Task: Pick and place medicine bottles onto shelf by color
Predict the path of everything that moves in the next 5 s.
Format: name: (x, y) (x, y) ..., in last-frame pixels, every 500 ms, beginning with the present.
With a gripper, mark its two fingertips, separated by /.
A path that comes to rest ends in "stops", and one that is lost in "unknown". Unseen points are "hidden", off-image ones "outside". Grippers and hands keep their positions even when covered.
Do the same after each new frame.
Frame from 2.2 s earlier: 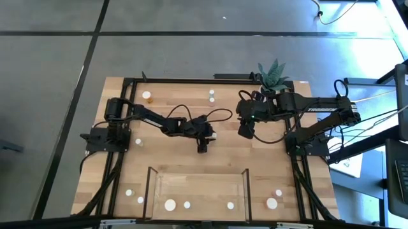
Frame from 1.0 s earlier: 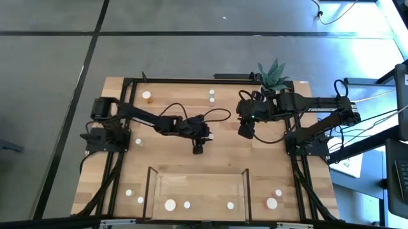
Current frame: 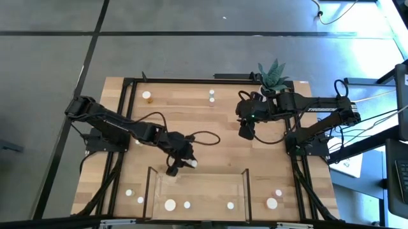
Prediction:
small white-capped medicine bottle: (194, 163) (189, 179) (189, 190) stops
robot's left gripper: (196, 164)/(194, 168) (192, 181)/(189, 186) (191, 191)/(188, 196) (191, 192)/(188, 196) (191, 191)/(189, 195) (192, 186)/(190, 191) (191, 188)/(189, 192) stops
robot's right gripper: (238, 121)/(240, 113) (233, 138)/(232, 130) (233, 144)/(231, 135) stops

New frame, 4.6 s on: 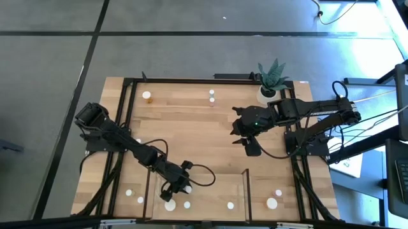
robot's left gripper: (191, 189)/(188, 193) (191, 189)/(188, 194) (192, 187)/(187, 195) (192, 188)/(187, 197) (194, 186)/(187, 195) (195, 157)/(191, 167) (184, 124)/(185, 134) (177, 113)/(179, 122) (175, 108)/(177, 117) (173, 96)/(176, 104) (175, 94)/(177, 103)
robot's right gripper: (233, 143)/(231, 135) (233, 143)/(231, 135) (233, 143)/(231, 135) (233, 143)/(231, 135) (232, 143)/(231, 135) (232, 143)/(231, 135) (232, 143)/(230, 135) (227, 137)/(226, 128) (219, 107)/(222, 101) (212, 105)/(216, 100) (210, 106)/(214, 101)

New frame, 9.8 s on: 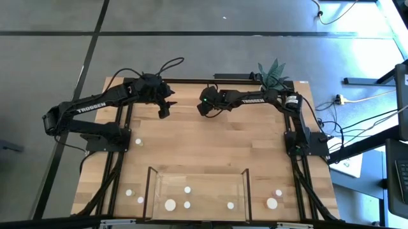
pinkish white-capped medicine bottle: hidden hidden hidden hidden hidden (216, 170) (215, 180) (211, 190) (207, 196) hidden hidden
robot's left gripper: (175, 94)/(177, 102) (175, 94)/(177, 102) (175, 94)/(177, 102) (175, 93)/(177, 102) (181, 111)/(180, 120) (181, 135)/(178, 144) (179, 152)/(174, 162) (175, 160)/(170, 170) (173, 166)/(167, 176) (170, 170)/(164, 180) (169, 170)/(163, 180)
robot's right gripper: (208, 103)/(213, 100) (208, 104)/(212, 101) (206, 104)/(209, 101) (206, 115)/(208, 111) (207, 140)/(208, 135) (216, 173)/(214, 167) (214, 183)/(212, 177) (208, 195)/(206, 188) (206, 203)/(203, 197) (206, 210)/(203, 205) (207, 209)/(204, 204)

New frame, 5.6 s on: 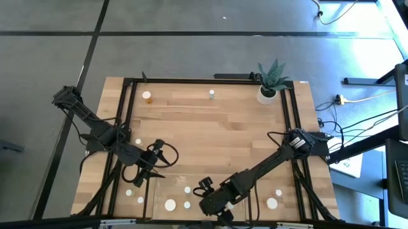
robot's left gripper: (171, 167)/(165, 177) (171, 166)/(166, 177) (171, 166)/(166, 177) (171, 166)/(166, 177) (171, 166)/(166, 177) (171, 166)/(166, 177) (170, 155)/(167, 166) (167, 140)/(167, 150) stops
robot's right gripper: (207, 209)/(205, 203) (208, 209)/(205, 204) (210, 209)/(207, 203) (210, 210)/(206, 202) (210, 210)/(205, 201) (209, 211)/(203, 201) (208, 190)/(204, 180) (217, 165)/(214, 154) (232, 155)/(230, 144) (241, 154)/(241, 143) (262, 158)/(267, 149)

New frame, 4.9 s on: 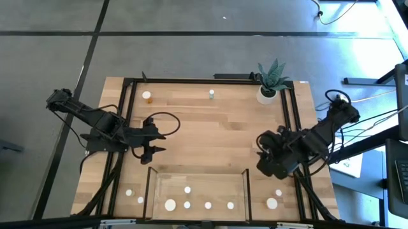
robot's left gripper: (166, 140)/(166, 149) (166, 139)/(166, 149) (167, 141)/(166, 151) (169, 143)/(166, 154) (169, 149)/(165, 159) stops
robot's right gripper: (257, 153)/(262, 145) (269, 165)/(274, 157) (271, 181)/(272, 171) (271, 182)/(272, 171) (271, 182)/(271, 172) (271, 185)/(271, 175) (277, 204)/(272, 193) (276, 204)/(272, 194) (275, 204)/(271, 194) (274, 205)/(271, 194) (275, 211)/(271, 189)

